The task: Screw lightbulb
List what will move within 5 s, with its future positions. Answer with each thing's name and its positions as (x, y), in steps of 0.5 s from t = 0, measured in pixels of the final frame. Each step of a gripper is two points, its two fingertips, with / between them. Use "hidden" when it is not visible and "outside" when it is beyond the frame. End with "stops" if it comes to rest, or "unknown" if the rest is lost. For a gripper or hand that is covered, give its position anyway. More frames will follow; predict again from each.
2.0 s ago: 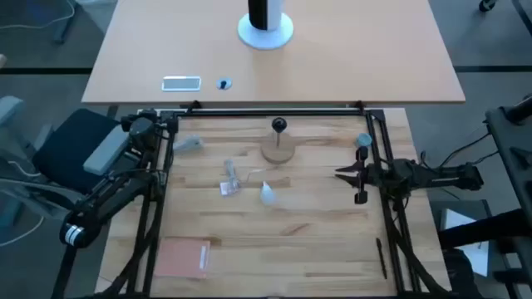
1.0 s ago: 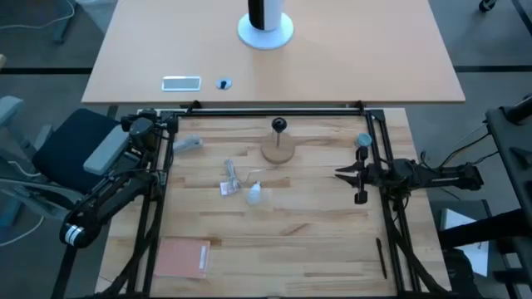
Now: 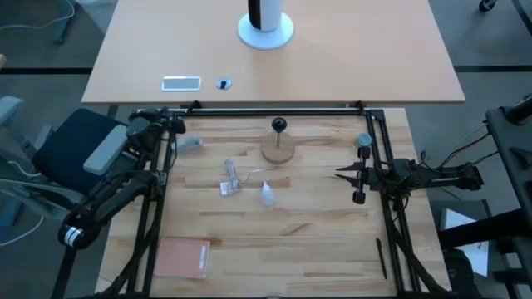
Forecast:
white lightbulb: (267, 194) (264, 194) (261, 194) (262, 194) (263, 194) (261, 193) (268, 192) (271, 194) (273, 196) (275, 197) (277, 199)
robot's left gripper: (168, 108)/(168, 108) (187, 109)/(187, 109) (219, 128)/(219, 128) (232, 169)/(232, 169) (243, 192)/(243, 192) (249, 196)/(249, 196) (252, 188)/(252, 188) (263, 190)/(263, 190) (269, 184)/(269, 184) (262, 184)/(262, 184) (270, 179)/(270, 181)
robot's right gripper: (335, 174)/(335, 171) (347, 151)/(348, 148) (334, 148)/(336, 144) (306, 153)/(307, 148) (296, 176)/(295, 171) (288, 181)/(288, 176) (284, 177)/(283, 169) (286, 181)/(283, 174) (281, 194)/(278, 189) (288, 191)/(287, 188) (297, 197)/(296, 194)

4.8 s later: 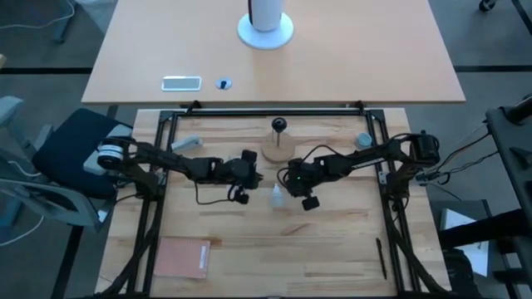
white lightbulb: (277, 198) (278, 200) (279, 203) (281, 205) (284, 207) (284, 208) (283, 209) (282, 209) (281, 210) (279, 213) (277, 216)
robot's left gripper: (263, 177)/(263, 179) (278, 180)/(276, 185) (272, 189)/(270, 193) (273, 205)/(271, 210) (279, 206)/(278, 210) (274, 203)/(273, 206) (272, 211)/(271, 214) (274, 212)/(273, 215) (274, 209)/(273, 212) (272, 200)/(270, 206) (271, 203)/(268, 214)
robot's right gripper: (291, 192)/(290, 189) (300, 195)/(299, 193) (296, 195)/(296, 193) (288, 199)/(288, 198) (276, 196)/(276, 196) (284, 196)/(284, 196) (276, 196)/(276, 196) (283, 202)/(282, 201) (276, 201)/(276, 200) (277, 199)/(277, 198) (278, 196)/(278, 196)

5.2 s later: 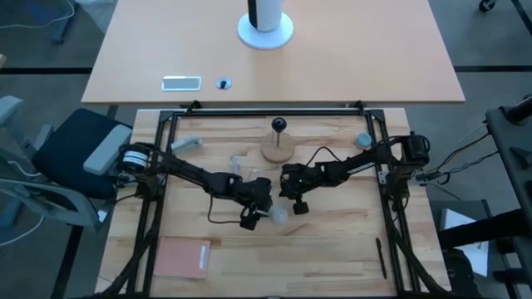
white lightbulb: (277, 216) (283, 214) (285, 208) (287, 184) (286, 143) (280, 118) (280, 119) (282, 122) (283, 122) (286, 111) (285, 104)
robot's left gripper: (272, 205)/(268, 216) (280, 207)/(277, 218) (278, 209)/(277, 215) (281, 182)/(281, 189) (287, 133)/(289, 141) (284, 112)/(285, 119) (285, 121)/(286, 128) (287, 122)/(287, 130) (287, 123)/(287, 130) (288, 126)/(288, 138) (267, 109)/(269, 115)
robot's right gripper: (278, 196)/(278, 196) (278, 196)/(278, 196) (283, 191)/(283, 191) (296, 167)/(296, 167) (302, 143)/(302, 143) (300, 120)/(300, 120) (294, 127)/(296, 117) (281, 131)/(283, 114) (276, 130)/(278, 117) (281, 119)/(283, 109) (282, 112)/(283, 105)

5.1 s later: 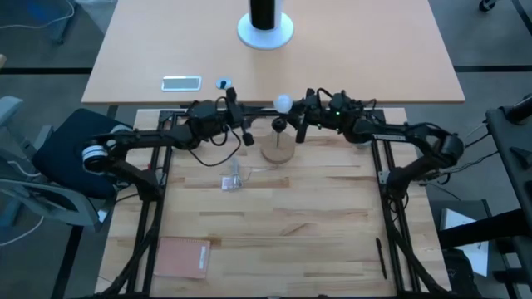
robot's left gripper: (265, 108)/(265, 109) (264, 104)/(264, 104) (268, 106)/(268, 106) (269, 111)/(269, 111) (270, 110)/(270, 110) (265, 107)/(265, 107) (264, 98)/(264, 98) (271, 103)/(271, 103) (272, 105)/(272, 105) (265, 112)/(265, 112) (271, 114)/(271, 114)
robot's right gripper: (279, 112)/(280, 105) (273, 116)/(275, 110) (273, 120)/(275, 113) (273, 123)/(275, 113) (277, 125)/(280, 114) (282, 129)/(285, 119) (298, 100)/(301, 94) (288, 100)/(288, 100) (286, 103)/(286, 103) stops

